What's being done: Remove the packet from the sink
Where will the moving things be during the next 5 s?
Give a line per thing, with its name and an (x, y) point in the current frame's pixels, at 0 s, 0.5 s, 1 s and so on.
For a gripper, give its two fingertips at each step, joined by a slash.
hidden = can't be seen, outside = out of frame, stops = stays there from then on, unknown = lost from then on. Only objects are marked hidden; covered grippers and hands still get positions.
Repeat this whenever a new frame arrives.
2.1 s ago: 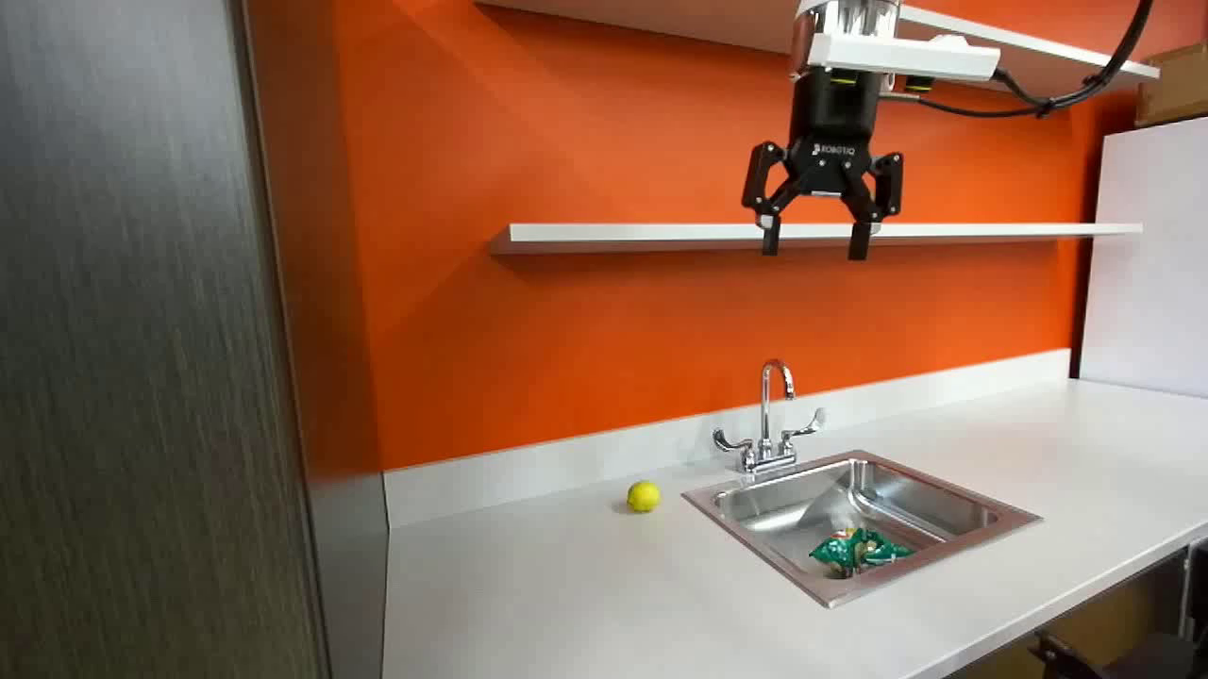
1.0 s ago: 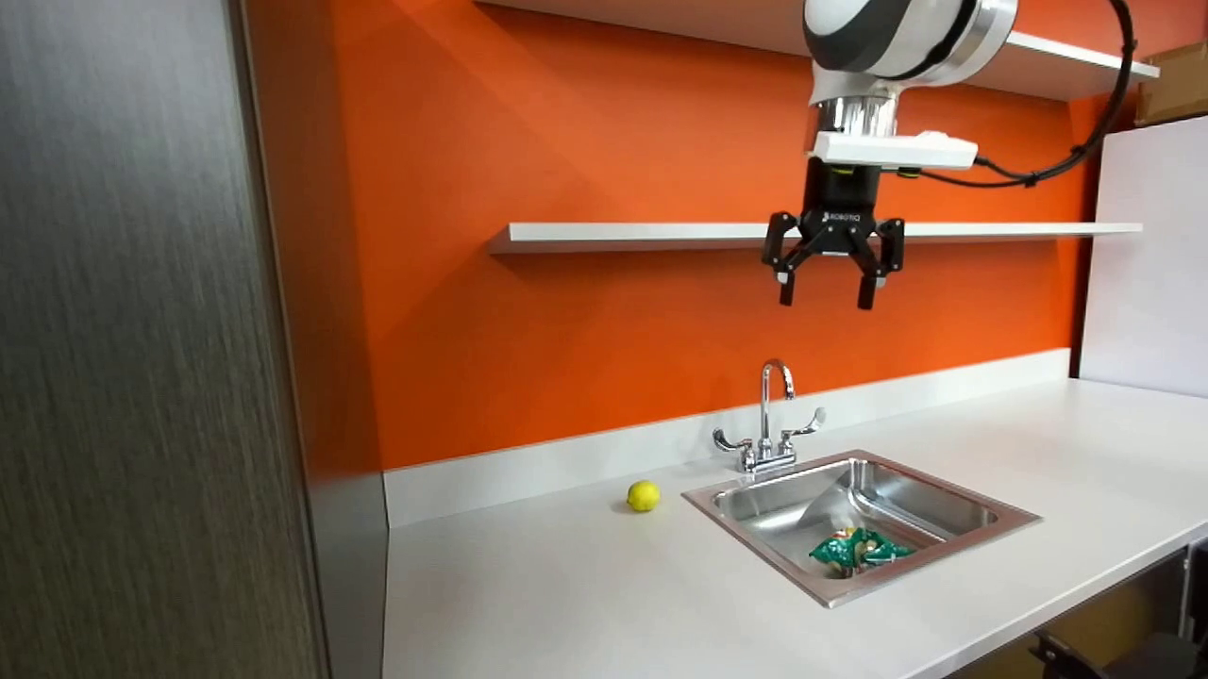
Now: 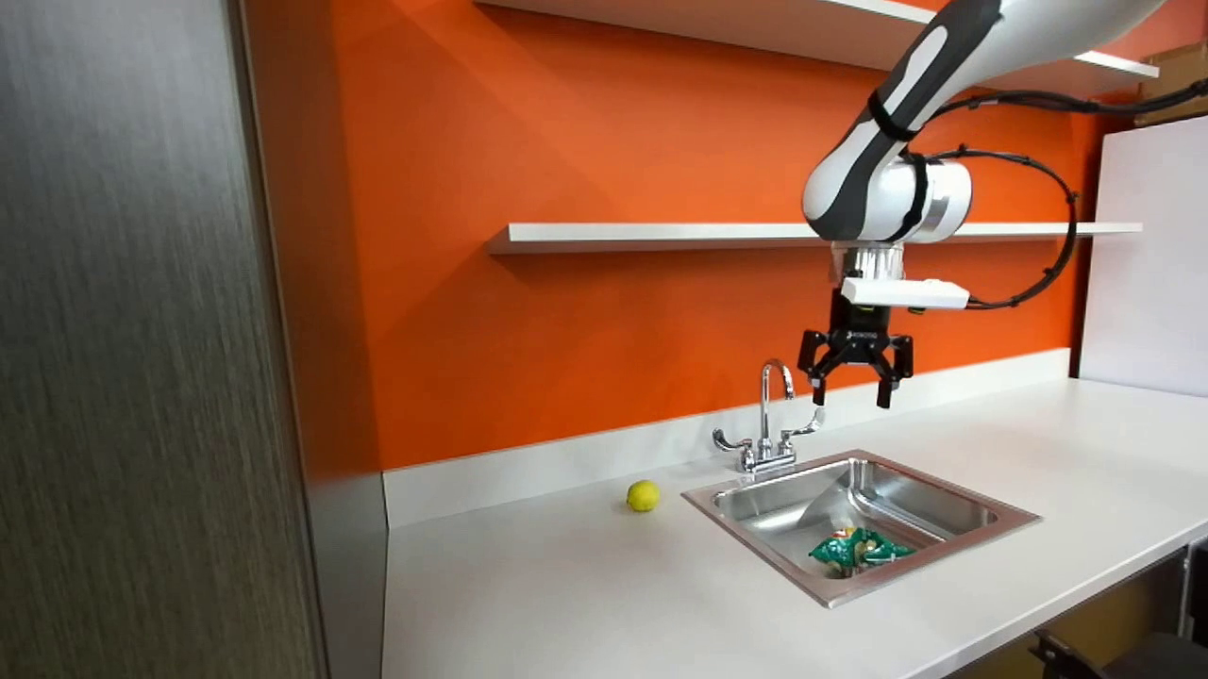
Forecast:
gripper: (880, 406)/(822, 405) (864, 434)/(812, 437) (865, 460)/(816, 464) (889, 478)/(839, 483) (904, 495)/(855, 501) (892, 511)/(846, 518) (877, 519)/(834, 528) (872, 530)/(830, 540) (872, 535)/(832, 546) (862, 544)/(844, 549) (850, 545)/(850, 545)

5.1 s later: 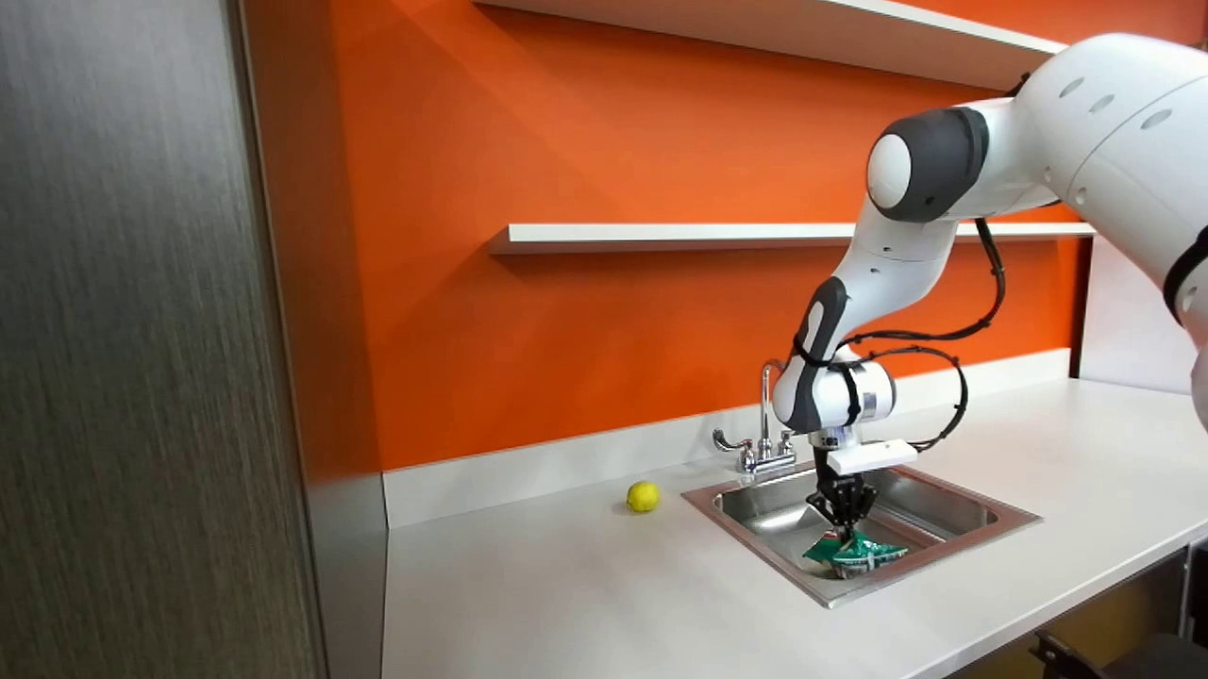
green snack packet: (853, 553) (844, 526) (834, 500) (815, 477) (755, 481) (702, 517) (692, 553) stops
gripper: (849, 544)/(849, 544) (834, 527)/(834, 527) (826, 500)/(826, 500) (812, 457)/(812, 457) (746, 461)/(745, 462) (691, 501)/(691, 501) (689, 534)/(684, 537) (695, 508)/(664, 526) (694, 460)/(640, 476) (703, 440)/(639, 448) (729, 426)/(659, 431)

